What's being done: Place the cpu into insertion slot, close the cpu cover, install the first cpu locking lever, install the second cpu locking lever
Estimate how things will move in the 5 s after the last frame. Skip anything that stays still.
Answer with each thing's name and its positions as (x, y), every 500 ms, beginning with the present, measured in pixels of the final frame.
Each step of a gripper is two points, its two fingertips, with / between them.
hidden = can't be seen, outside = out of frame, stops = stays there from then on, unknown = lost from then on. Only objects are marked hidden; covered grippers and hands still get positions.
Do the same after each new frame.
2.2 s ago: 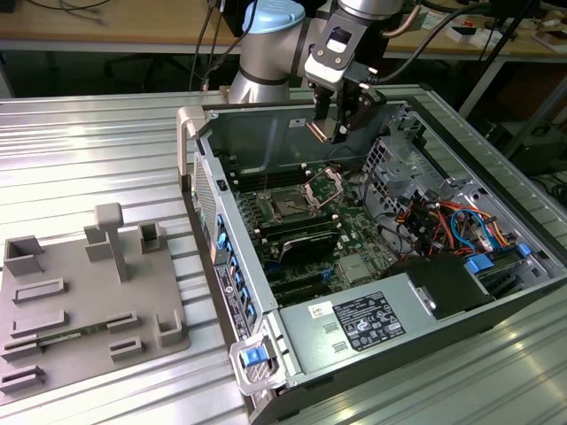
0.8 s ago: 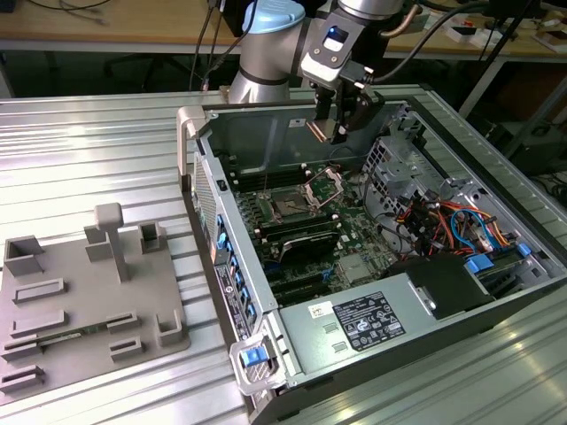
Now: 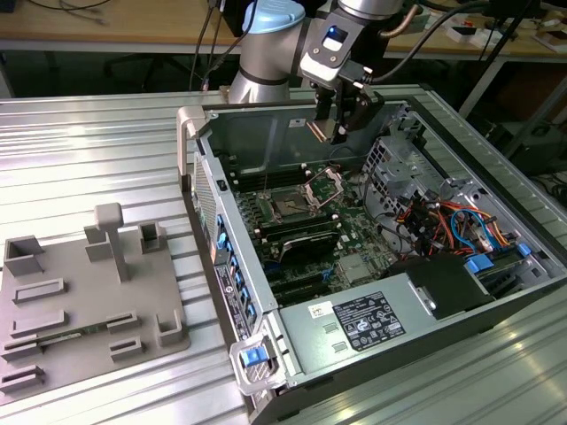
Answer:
square cpu chip: (323, 130) (323, 130) (323, 130) (323, 131) (322, 133) (321, 135) (320, 137) (318, 140) (315, 143) (312, 147) (309, 150)
gripper: (338, 139)/(322, 119) (338, 139)/(322, 119) (338, 139)/(322, 119) (338, 139)/(323, 119) (338, 139)/(323, 119) (337, 140)/(323, 120) (334, 145)/(322, 125) (329, 150)/(317, 130) (321, 157)/(309, 137) (318, 160)/(306, 140) (317, 161)/(304, 141)

